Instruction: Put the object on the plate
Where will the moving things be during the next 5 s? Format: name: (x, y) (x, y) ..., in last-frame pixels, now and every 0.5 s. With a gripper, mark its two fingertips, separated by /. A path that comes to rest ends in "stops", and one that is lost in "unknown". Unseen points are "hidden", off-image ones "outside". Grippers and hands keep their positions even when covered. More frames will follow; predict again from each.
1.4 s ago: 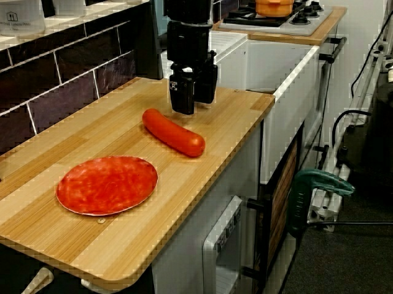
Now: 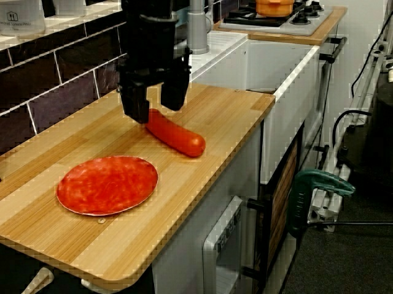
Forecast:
red toy sausage: (173, 134) (173, 134) (173, 134) (179, 133) (168, 127) (135, 114) (119, 136) (111, 165) (115, 179) stops
black robot gripper: (138, 120)/(173, 108) (157, 114)/(191, 101) (155, 130)/(187, 119) (162, 139)/(188, 124) (153, 139)/(177, 123) (120, 127)/(145, 111) (104, 151)/(130, 134) (97, 179)/(124, 159) (103, 179)/(131, 158) (101, 170)/(131, 148) (110, 126)/(142, 109)

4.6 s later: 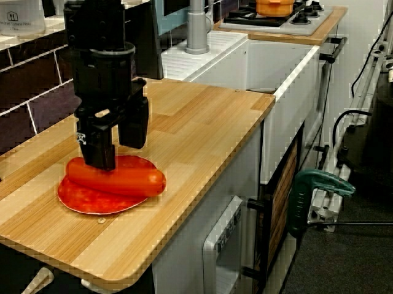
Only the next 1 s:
black robot gripper: (101, 168)/(131, 146) (111, 125)/(143, 108) (116, 117)/(148, 101)

